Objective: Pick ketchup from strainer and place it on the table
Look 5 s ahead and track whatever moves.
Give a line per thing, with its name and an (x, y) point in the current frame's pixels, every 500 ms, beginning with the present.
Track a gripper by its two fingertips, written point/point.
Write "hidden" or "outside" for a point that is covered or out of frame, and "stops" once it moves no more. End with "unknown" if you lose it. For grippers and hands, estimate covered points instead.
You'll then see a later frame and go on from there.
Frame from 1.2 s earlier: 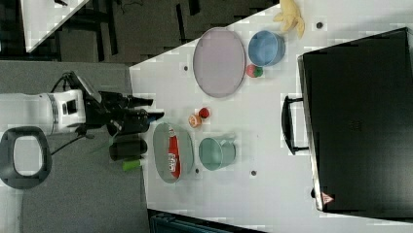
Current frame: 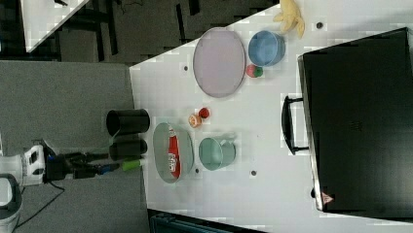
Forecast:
red ketchup bottle: (174, 154) (174, 154) (174, 154) (174, 154) (174, 154) (174, 154) (164, 153) (140, 152) (135, 140) (152, 116) (182, 101)
black robot gripper: (108, 156)/(119, 166) (121, 164)/(130, 169) (143, 170)/(151, 171) (166, 170)/(173, 169) (170, 165)/(177, 164) (173, 162)/(179, 161) (165, 161)/(170, 161) (142, 162)/(147, 163) (138, 151)/(144, 153) (154, 127)/(161, 129) (185, 115)/(192, 118)

